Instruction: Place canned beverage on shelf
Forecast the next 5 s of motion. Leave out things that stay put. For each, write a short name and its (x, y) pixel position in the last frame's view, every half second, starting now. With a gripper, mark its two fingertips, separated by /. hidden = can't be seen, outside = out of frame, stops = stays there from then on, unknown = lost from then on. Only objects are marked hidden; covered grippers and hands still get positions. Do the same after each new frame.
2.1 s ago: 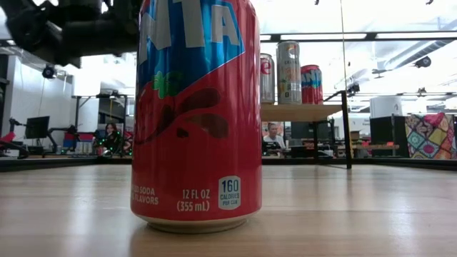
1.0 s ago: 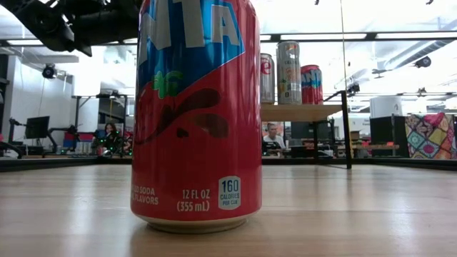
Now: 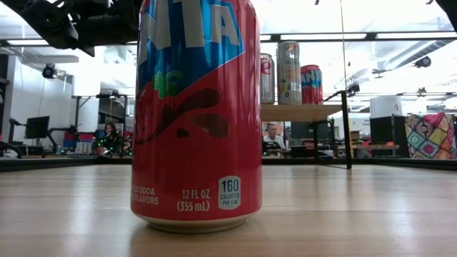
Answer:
robot's left gripper: (194, 23)/(190, 14) (196, 20)/(193, 10) (205, 23)/(203, 13) (204, 21)/(202, 10) (205, 19)/(203, 9) (204, 20)/(202, 9) (194, 25)/(192, 16) (171, 18)/(167, 11) (157, 7)/outside (152, 9)/(150, 3) (154, 15)/(153, 11)
robot's right gripper: outside outside outside outside outside/(186, 1) outside/(187, 2) outside/(196, 8) outside outside/(182, 15) (177, 31)/(200, 40) (173, 47)/(196, 52)

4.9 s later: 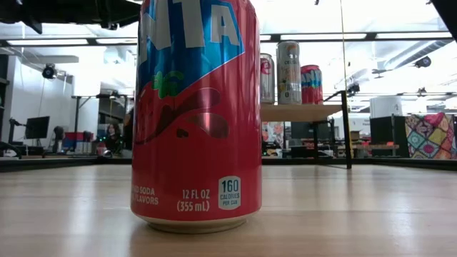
robot's left gripper: (154, 15)/(153, 11) (155, 15)/(153, 12) (158, 17)/(156, 15) (158, 18)/(156, 16) (158, 19)/(156, 16) (158, 19)/(156, 16) (158, 20)/(157, 18) (163, 31)/(160, 31) (168, 67)/(163, 63) (175, 81)/(177, 74) (180, 85)/(180, 85)
robot's right gripper: (173, 44)/(196, 50) (177, 49)/(200, 54) (179, 59)/(201, 63) (182, 61)/(204, 65) (184, 63)/(206, 66) (186, 65)/(208, 68) (187, 69)/(209, 72) stops

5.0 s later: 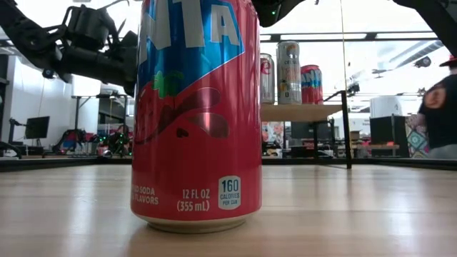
robot's left gripper: (180, 85)/(180, 85) (187, 85)/(187, 85) (198, 93)/(198, 93) (199, 93)/(199, 93) (199, 93)/(199, 93) (199, 92)/(199, 92) stops
robot's right gripper: (187, 69)/(211, 73) (187, 69)/(210, 73) (187, 69)/(210, 73) (185, 68)/(209, 72) (185, 67)/(209, 71) (183, 66)/(210, 70) (182, 65)/(209, 69) (182, 62)/(210, 67) (183, 53)/(210, 59) (184, 43)/(212, 48) (198, 20)/(224, 25)

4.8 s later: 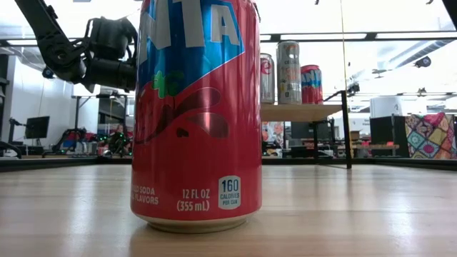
robot's left gripper: (200, 89)/(200, 89) (197, 82)/(197, 82) (183, 59)/(183, 59) (176, 80)/(176, 80) (184, 86)/(184, 86) (190, 90)/(190, 90) (187, 62)/(187, 62) (197, 40)/(197, 40) (204, 45)/(204, 45) (201, 53)/(201, 53) (199, 54)/(199, 54)
robot's right gripper: (190, 30)/(217, 36) (210, 12)/(232, 20) (242, 23)/(252, 21) (265, 42)/(267, 39) (272, 45)/(275, 42) (272, 45)/(275, 43) (273, 46)/(275, 44) (273, 46)/(275, 44) (274, 50)/(277, 47) (276, 53)/(279, 50) (276, 53)/(279, 50)

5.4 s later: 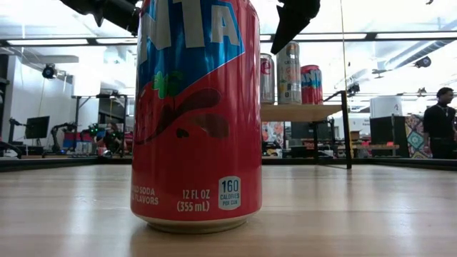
red Fanta can: (197, 109) (197, 109) (197, 109) (197, 109) (197, 109) (197, 109) (197, 109) (197, 109) (197, 109) (197, 109) (206, 104)
robot's left gripper: (198, 54)/(198, 54) (193, 44)/(193, 44) (192, 31)/(192, 31) (192, 10)/(192, 10) outside outside outside (187, 54)/(146, 23) (209, 70)/(155, 22) (227, 74)/(180, 18) (248, 71)/(209, 11)
robot's right gripper: (276, 53)/(279, 50) (277, 54)/(279, 51) (278, 51)/(280, 50) (297, 37)/(294, 44) (325, 2)/(310, 23) outside/(316, 17) outside/(352, 44) outside/(365, 48) outside/(381, 44) outside/(390, 43) outside/(382, 44)

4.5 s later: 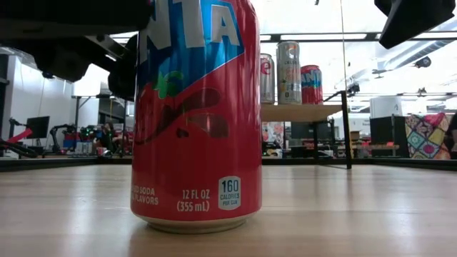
red Fanta can: (197, 109) (206, 104) (220, 65) (255, 12) (284, 2) (293, 1) (296, 1) (295, 1) (295, 1) (293, 1) (290, 1)
robot's left gripper: (227, 74)/(180, 18) (248, 71)/(209, 11) (250, 39)/outside outside outside outside outside outside outside outside outside
robot's right gripper: outside/(390, 43) outside/(382, 44) outside/(359, 35) outside/(327, 0) outside outside outside outside outside/(290, 3) outside outside

